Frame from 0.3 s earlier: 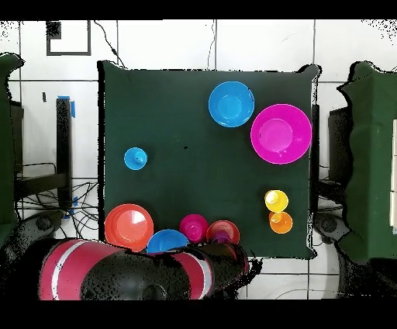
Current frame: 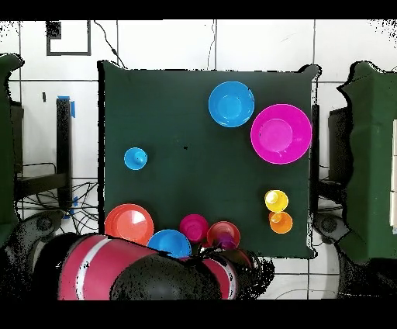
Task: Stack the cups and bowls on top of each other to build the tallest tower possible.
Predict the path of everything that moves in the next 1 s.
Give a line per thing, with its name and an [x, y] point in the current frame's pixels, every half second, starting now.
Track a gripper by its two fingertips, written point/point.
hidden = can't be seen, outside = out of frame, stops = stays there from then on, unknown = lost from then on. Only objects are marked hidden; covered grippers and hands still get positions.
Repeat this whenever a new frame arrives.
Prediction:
purple cup: [226, 243] [233, 247] [224, 236]
gripper: [219, 240]/[219, 240] [224, 235]/[224, 235] [216, 227]/[216, 227]

